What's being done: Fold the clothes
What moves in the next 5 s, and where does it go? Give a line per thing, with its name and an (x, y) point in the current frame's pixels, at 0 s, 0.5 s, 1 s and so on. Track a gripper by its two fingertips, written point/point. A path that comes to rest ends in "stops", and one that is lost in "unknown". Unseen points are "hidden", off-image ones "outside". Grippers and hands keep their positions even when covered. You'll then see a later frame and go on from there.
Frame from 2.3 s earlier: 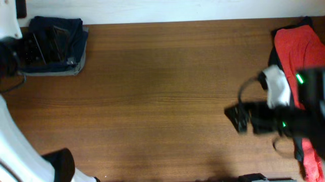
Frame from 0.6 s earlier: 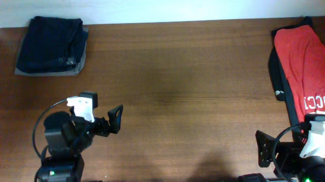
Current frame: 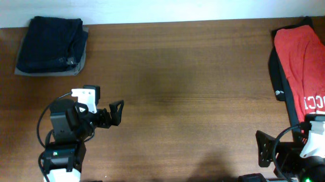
robot's right gripper: (257, 133)/(293, 133) (257, 133)/(293, 133) (259, 136)/(295, 136) (265, 143)/(302, 144) (276, 159)/(314, 164) (253, 117)/(285, 121) (241, 110)/(269, 112) (235, 109)/(262, 109) (235, 105)/(261, 105) (230, 109)/(255, 109) (229, 110)/(255, 110)

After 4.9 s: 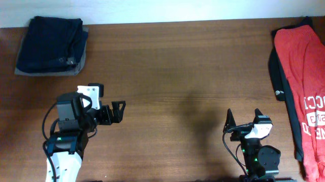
robot's left gripper: (100, 103)/(123, 103) (100, 103)/(123, 103) (100, 103)/(123, 103) (101, 108)/(124, 109) (96, 109)/(120, 109) (94, 118)/(118, 116) (90, 116)/(116, 116) (89, 116)/(115, 115) stops

